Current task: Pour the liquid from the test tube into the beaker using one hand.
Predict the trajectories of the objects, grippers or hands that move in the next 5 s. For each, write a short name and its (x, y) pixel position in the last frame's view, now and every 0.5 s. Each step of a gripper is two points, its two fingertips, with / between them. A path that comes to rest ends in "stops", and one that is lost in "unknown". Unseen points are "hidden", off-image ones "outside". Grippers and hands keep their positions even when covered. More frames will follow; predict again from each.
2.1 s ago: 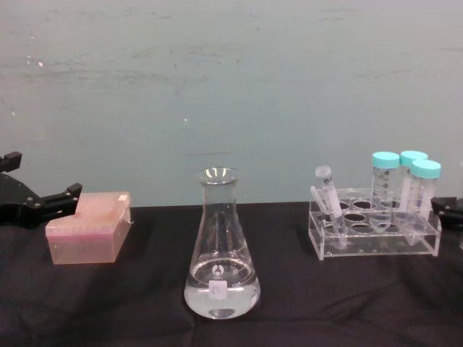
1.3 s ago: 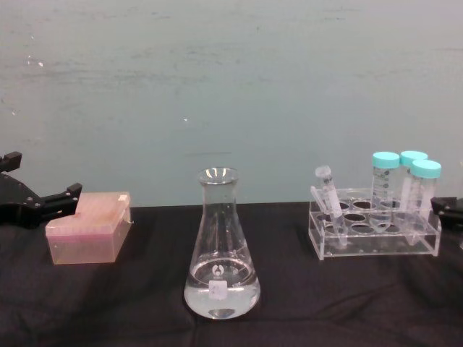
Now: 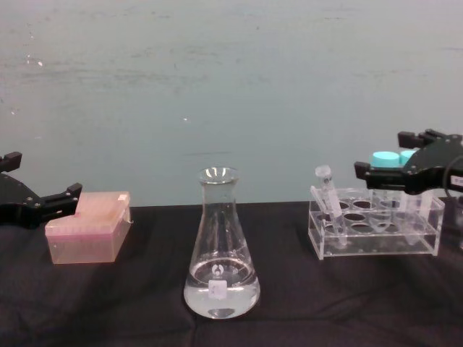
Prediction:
right gripper: (358, 169)/(402, 139) (339, 179)/(376, 149) (326, 185)/(361, 155) (314, 190)/(347, 159) (309, 198)/(339, 167) (306, 200)/(336, 169) (308, 202)/(338, 170) (310, 204)/(340, 172) (313, 200)/(337, 174) (316, 196)/(335, 177) (322, 191)/(334, 181)

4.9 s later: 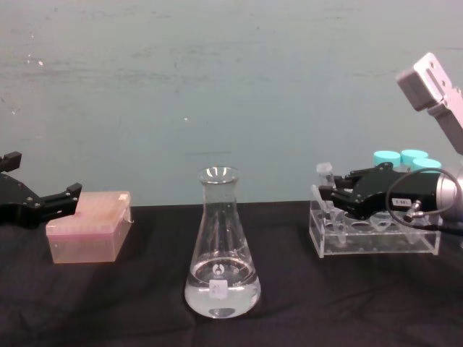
small clear uncapped test tube: (333, 203) (334, 198) (333, 168) (332, 139) (315, 129) (293, 133) (273, 144) (257, 143) (251, 146) (245, 149) (244, 147)
right gripper: (322, 192)/(333, 181) (323, 187)/(334, 178) (323, 158)/(335, 148) (322, 128)/(335, 118) (302, 121)/(316, 108) (278, 129)/(289, 113) (256, 143)/(265, 124) (240, 143)/(246, 122) (233, 149)/(237, 127) (227, 156)/(230, 134) (226, 157)/(227, 135)

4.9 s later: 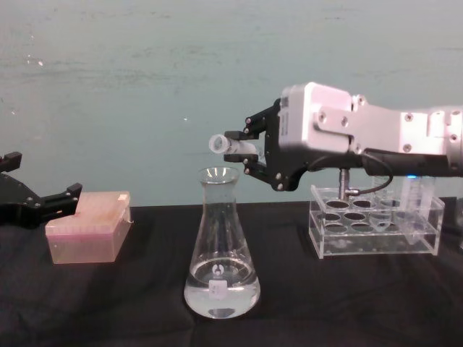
small clear uncapped test tube: (243, 148) (246, 143) (249, 142) (250, 143) (250, 144) (248, 142) (250, 140) (249, 140) (250, 132) (281, 110) (310, 122)
right gripper: (225, 158)/(226, 135) (229, 154)/(229, 132) (232, 153)/(231, 132) (235, 156)/(233, 135) (236, 158)/(233, 137) (236, 158)/(231, 137) (238, 155)/(233, 135) (239, 154)/(232, 134) (238, 146)/(233, 125) (266, 112)/(272, 93) (297, 112)/(309, 99)

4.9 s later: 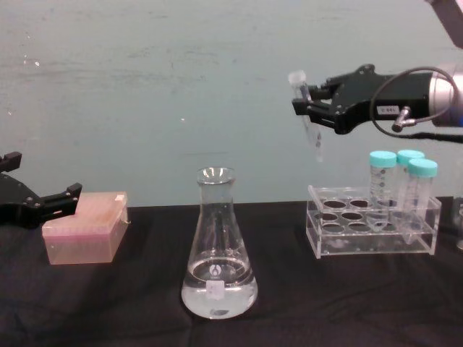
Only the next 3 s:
small clear uncapped test tube: (308, 115) (316, 150) (325, 155) (330, 167) (328, 181) (330, 191) (332, 201)
right gripper: (295, 106)/(307, 93) (305, 136)/(318, 126) (313, 144)/(326, 133) (318, 155)/(331, 144) (317, 169)/(329, 158) (314, 172)/(329, 158) (311, 174)/(329, 158)

